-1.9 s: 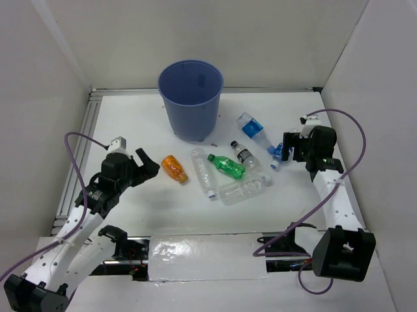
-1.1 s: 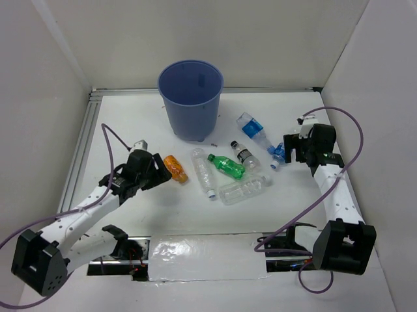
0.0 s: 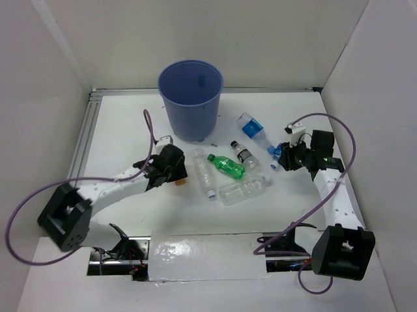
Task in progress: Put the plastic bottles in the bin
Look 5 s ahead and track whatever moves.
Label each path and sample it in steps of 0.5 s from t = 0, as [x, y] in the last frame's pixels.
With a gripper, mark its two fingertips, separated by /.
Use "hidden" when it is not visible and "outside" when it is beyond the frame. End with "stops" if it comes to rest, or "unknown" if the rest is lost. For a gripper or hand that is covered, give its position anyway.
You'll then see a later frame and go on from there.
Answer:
orange bottle: [175, 170] [193, 103] [193, 103] hidden hidden hidden hidden hidden hidden hidden hidden
wide clear bottle: [244, 190] [244, 190] [244, 190] [244, 190] [243, 189] [205, 97] hidden hidden hidden hidden hidden
slim clear bottle: [204, 173] [204, 173] [204, 173] [204, 173] [204, 173] [204, 173] [204, 173] [208, 171] [223, 156] [193, 84] [183, 96]
robot's left gripper: [172, 175]/[185, 172] [192, 102]/[206, 102] [177, 85]/[198, 80] [181, 121]/[205, 121] [171, 184]/[191, 180] [182, 187]/[202, 183] [191, 182]/[211, 178] [204, 180]/[218, 178] [218, 174]/[229, 177] [191, 76]/[203, 72] [173, 82]/[195, 76]
robot's right gripper: [278, 161]/[285, 158] [259, 176]/[269, 159] [252, 181]/[256, 163] [249, 197]/[246, 176] [251, 194]/[247, 180] [213, 107]/[219, 90] [183, 80]/[196, 61] [258, 86]/[277, 75] [287, 127]/[297, 127] [279, 141]/[294, 146] [279, 145]/[294, 151]

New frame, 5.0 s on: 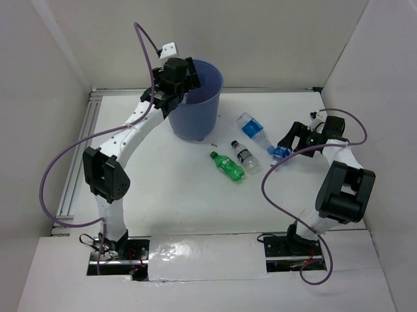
slim clear bottle: [183, 96] [181, 99] [179, 101] [178, 101] [177, 102] [177, 102] [177, 102] [177, 102] hidden hidden [190, 102]
blue-label bottle with white cap: [285, 149] [285, 148] [251, 90] [194, 57] [197, 94] [197, 96] [197, 96] [197, 96] [197, 96] [197, 92] [195, 90]
green bottle: [228, 166] [228, 166] [228, 166] [228, 166] [228, 166] [228, 167] [226, 167] [217, 145] [191, 77] hidden hidden
robot's left gripper: [172, 83]/[194, 77] [189, 129]/[212, 131] [197, 193]/[217, 193] [205, 198]/[224, 196] [219, 177]/[236, 167] [218, 176]/[234, 164] [224, 172]/[232, 167] [223, 138]/[236, 136] [182, 82]/[194, 75] [169, 74]/[191, 64] [192, 162]/[213, 164]
robot's right gripper: [279, 144]/[294, 150] [276, 146]/[287, 152] [266, 101]/[277, 99] [186, 68]/[197, 58] [213, 72]/[231, 62] [271, 132]/[290, 127] [268, 149]/[286, 145] [263, 138]/[279, 134] [252, 136]/[267, 130] [249, 130]/[264, 123] [252, 132]/[253, 131]

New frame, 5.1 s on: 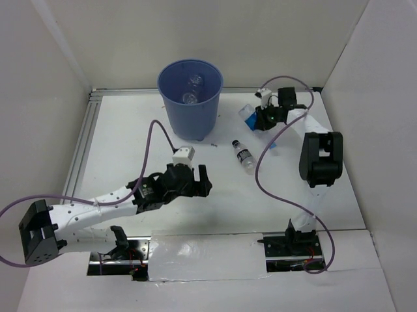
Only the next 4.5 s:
slim clear bottle: [190, 102] [181, 103] [182, 103] [182, 103] [182, 103] [182, 103] [182, 103] [182, 103] [182, 103] hidden
blue-label bottle with blue cap: [256, 125] [224, 42] [190, 74] [182, 82] stops
black-label bottle with black cap: [246, 157] [246, 157] [246, 157] [246, 157] [246, 156] [246, 155] [244, 154] [222, 129] [188, 66] [195, 90]
robot's left gripper: [190, 182]/[211, 184] [194, 195]/[214, 196] [207, 189]/[227, 190] [235, 167]/[255, 161] [230, 162]/[249, 154] [237, 161]/[254, 153] [243, 163]/[252, 157] [241, 126]/[252, 125] [185, 76]/[195, 70] [178, 78]/[198, 67]
robot's right gripper: [255, 128]/[257, 126] [220, 42]/[223, 39] [181, 69]/[195, 58] [283, 76]/[296, 71] [288, 143]/[305, 140] [285, 150]/[300, 148] [284, 153]/[299, 150] [285, 157]/[295, 154] [284, 158]/[295, 155] [283, 159]/[300, 154]

